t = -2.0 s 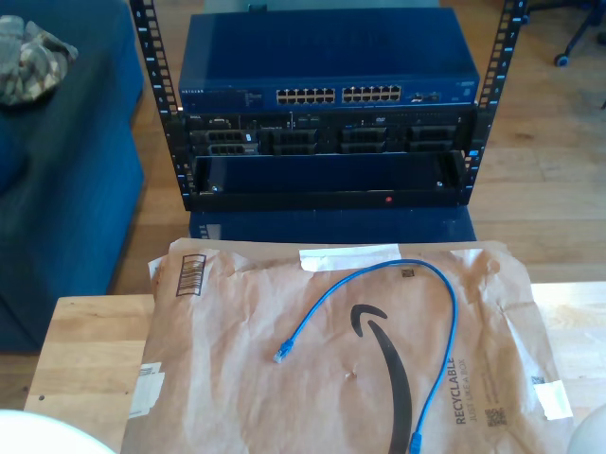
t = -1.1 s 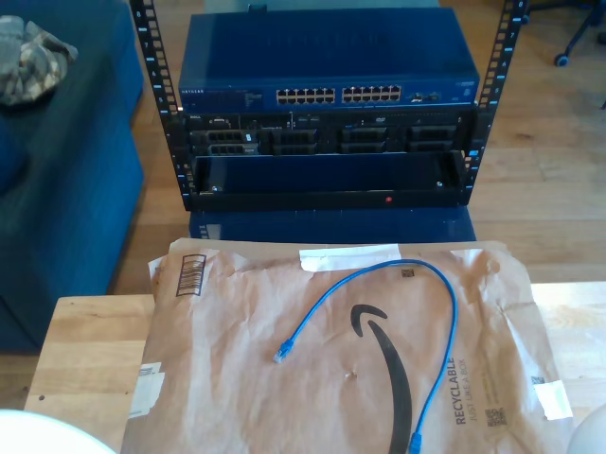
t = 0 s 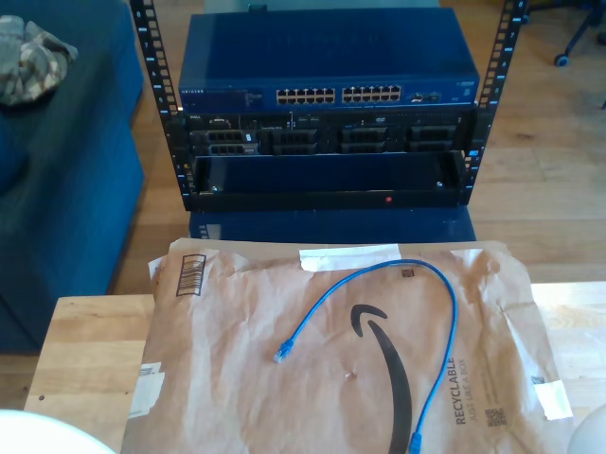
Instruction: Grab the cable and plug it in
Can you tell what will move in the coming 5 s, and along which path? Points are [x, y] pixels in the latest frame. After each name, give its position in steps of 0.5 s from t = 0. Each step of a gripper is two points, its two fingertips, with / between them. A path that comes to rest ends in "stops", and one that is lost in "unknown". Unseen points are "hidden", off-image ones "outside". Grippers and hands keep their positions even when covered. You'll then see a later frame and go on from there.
blue ethernet cable: [386, 325] [386, 325] [386, 325] [386, 325] [386, 325] [386, 325] [387, 326] [400, 337] [414, 351] [395, 344] [369, 334]
robot's left gripper: outside outside outside outside [144, 404]/[165, 345] [147, 390]/[164, 334] [145, 388]/[163, 332] [144, 381]/[162, 325] [140, 363]/[157, 307] [197, 286]/[205, 230] [213, 265]/[220, 223]
robot's right gripper: outside outside outside outside [412, 357]/[457, 407] [292, 309]/[323, 352] [292, 318]/[319, 360] [303, 332]/[321, 358] [300, 318]/[302, 321] [291, 281]/[291, 286] [290, 264]/[289, 269]

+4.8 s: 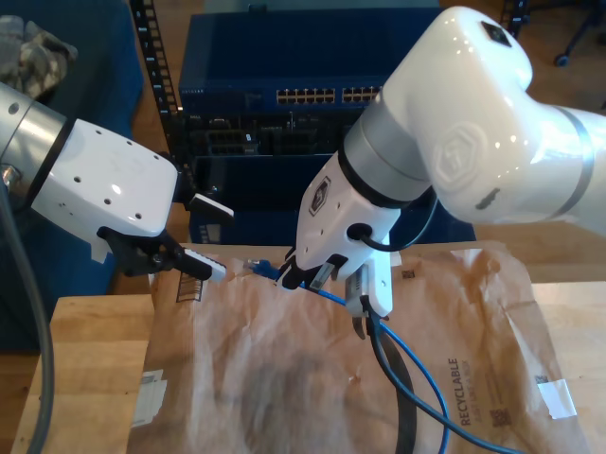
blue ethernet cable: [374, 339] [361, 328] [353, 317] [362, 300] [371, 284] [367, 275] [357, 269] [352, 264] stops
robot's left gripper: [213, 268]/[220, 219] [216, 263]/[222, 226] [221, 224]/[228, 190] [225, 81]/[232, 46] [240, 70]/[256, 34] [244, 75]/[258, 44] [241, 86]/[255, 55] [243, 87]/[255, 58] [247, 79]/[254, 60] [250, 75]/[254, 62] [250, 73]/[253, 63]
robot's right gripper: [290, 272]/[289, 277] [275, 245]/[274, 250] [275, 224]/[274, 228] [317, 146]/[316, 151] [330, 126]/[329, 131] [321, 106]/[319, 110] [317, 107]/[315, 112] [307, 98]/[306, 103] [306, 93]/[304, 98] [304, 94]/[302, 99] [302, 98]/[300, 102]

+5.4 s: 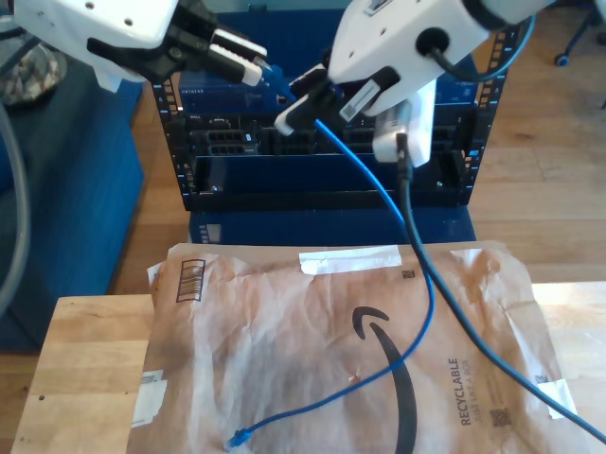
blue ethernet cable: [347, 261] [347, 256] [349, 238] [330, 267] [333, 264] [331, 264] [333, 265] [327, 264] [321, 252] [331, 248] [405, 239]
robot's left gripper: [250, 70]/[252, 62] [251, 85]/[253, 79] [206, 55]/[210, 52] [205, 71]/[211, 70] [235, 55]/[242, 54] [235, 56]/[242, 55] [236, 58]/[243, 57] [247, 61]/[253, 60] [246, 61]/[253, 60] [189, 57]/[235, 48] [47, 201]/[66, 173]
robot's right gripper: [299, 98]/[295, 111] [329, 2]/[316, 83] outside/[366, 99] [293, 29]/[295, 142] [300, 28]/[294, 135] [283, 47]/[281, 134] [284, 50]/[281, 112] [288, 48]/[285, 88] [288, 53]/[286, 72] [290, 62]/[289, 74] [428, 65]/[425, 76]

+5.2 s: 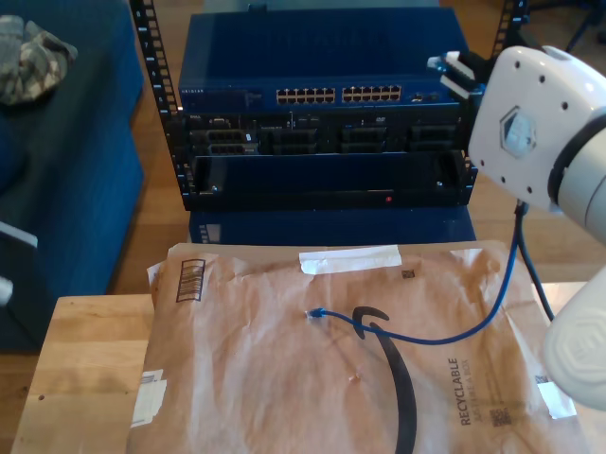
blue ethernet cable: [449, 232] [441, 252] [431, 267] [413, 262] [394, 258] [379, 254] [375, 252] [372, 250] [369, 248] [366, 250] [360, 258]
robot's left gripper: [0, 277]/[24, 241] outside/[2, 419] outside outside outside outside outside outside outside outside outside
robot's right gripper: [461, 67]/[459, 76] [471, 105]/[469, 113] [460, 126]/[458, 134] [430, 127]/[429, 134] [408, 122]/[408, 129] [394, 129]/[394, 136] [388, 129]/[388, 136] [384, 125]/[384, 131] [383, 126]/[383, 133] [380, 127]/[380, 134] [369, 144]/[369, 151]

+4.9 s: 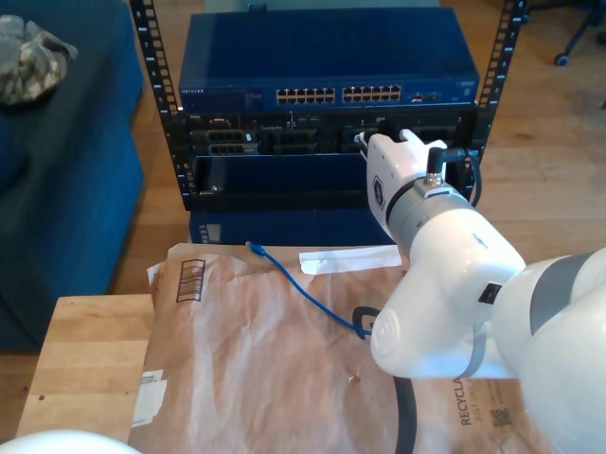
blue ethernet cable: [363, 256] [351, 265] [339, 274] [334, 280] [342, 278] [355, 270] [364, 256] [362, 246] [357, 236] [350, 226] [347, 220]
robot's right gripper: [373, 142]/[373, 148] [354, 177]/[355, 183] [343, 191]/[344, 197] [330, 180]/[331, 186] [348, 175]/[349, 181] [364, 159]/[365, 165] [378, 143]/[378, 149] [394, 158]/[394, 163] [383, 122]/[383, 127] [397, 120]/[397, 125] [399, 109]/[397, 114]

